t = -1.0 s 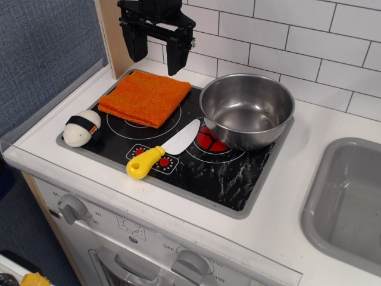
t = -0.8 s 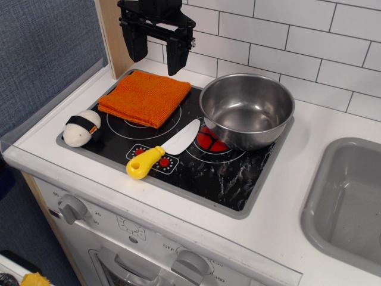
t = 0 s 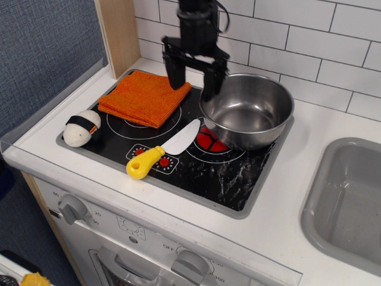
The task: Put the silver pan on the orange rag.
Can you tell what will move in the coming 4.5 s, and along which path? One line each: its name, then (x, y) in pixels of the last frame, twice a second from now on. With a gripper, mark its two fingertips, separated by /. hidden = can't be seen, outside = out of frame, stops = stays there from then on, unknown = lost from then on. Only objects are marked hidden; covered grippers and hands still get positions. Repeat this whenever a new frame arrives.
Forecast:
silver pan: (246, 111) (246, 111) (250, 108) (242, 100) (188, 57) (153, 69) (146, 80) (143, 81) stops
black robot gripper: (177, 88)/(208, 100) (195, 98)/(222, 109) (207, 106)/(215, 110) (197, 95)/(205, 99) (146, 55)/(153, 58) (113, 67)/(121, 70) (108, 79)/(115, 82) (103, 73)/(124, 81) (101, 51)/(132, 62) (114, 56)/(145, 66)

